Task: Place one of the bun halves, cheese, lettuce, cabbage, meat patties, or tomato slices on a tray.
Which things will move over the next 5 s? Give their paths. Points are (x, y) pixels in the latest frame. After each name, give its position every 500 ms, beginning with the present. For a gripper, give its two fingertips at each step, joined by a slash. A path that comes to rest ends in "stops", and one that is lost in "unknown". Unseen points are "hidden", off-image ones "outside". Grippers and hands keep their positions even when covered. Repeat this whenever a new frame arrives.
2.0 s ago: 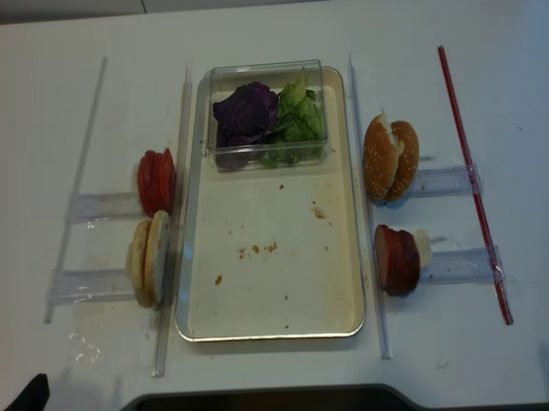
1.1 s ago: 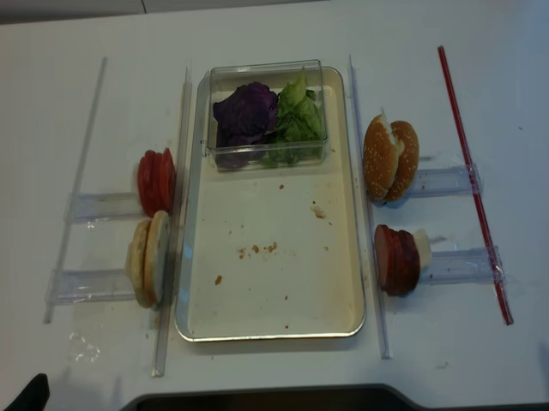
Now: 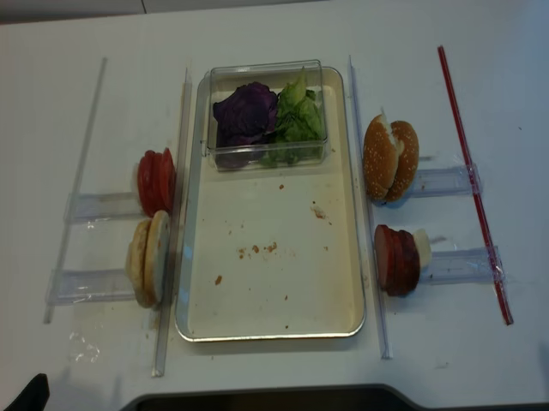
plain bun half with brown crust: (157, 258) (157, 258) (157, 258) (157, 258) (157, 258) (157, 258) (157, 258) (157, 258) (156, 259) (157, 245) (171, 238)
pale bun half: (141, 262) (141, 262) (141, 262) (141, 262) (141, 262) (141, 262) (141, 262) (140, 262) (139, 263) (141, 256) (145, 251)
black robot gripper: (0, 377)/(43, 375) (0, 376)/(43, 374) (0, 363)/(47, 356) (0, 329)/(48, 319) (37, 283)/(84, 278) (112, 256)/(159, 259) (132, 256)/(174, 260) (146, 256)/(180, 260) (148, 255)/(165, 259) (150, 238)/(164, 242) (160, 230)/(175, 234)

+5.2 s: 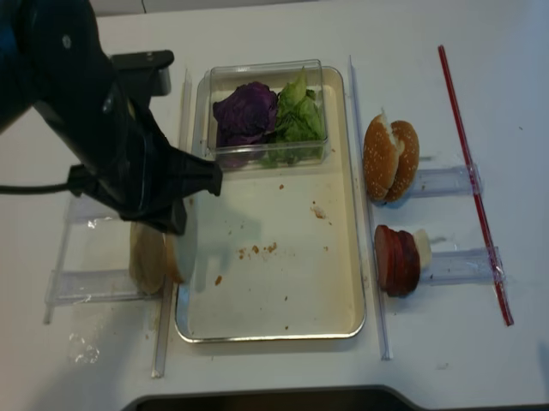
plain bun half with brown crust: (180, 237) (227, 247) (265, 234) (271, 233) (272, 233) (269, 235) (260, 240) (253, 244) stops
black robot gripper: (167, 231)/(182, 235) (209, 242)/(223, 246) (247, 229)/(260, 233) (253, 226)/(266, 230) (255, 226)/(268, 230) (248, 228)/(267, 230) (232, 230)/(261, 232) (217, 228)/(256, 229) (209, 191)/(249, 193) (142, 146)/(188, 152) (34, 134)/(84, 129)

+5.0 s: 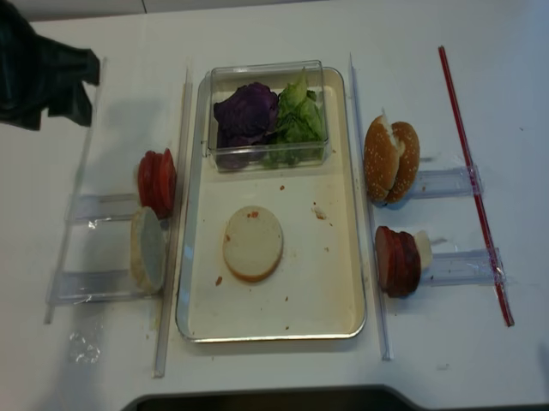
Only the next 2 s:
black robot gripper: (37, 130)/(88, 126) (0, 174)/(47, 169) outside (0, 361)/(10, 357) (0, 372)/(20, 369)

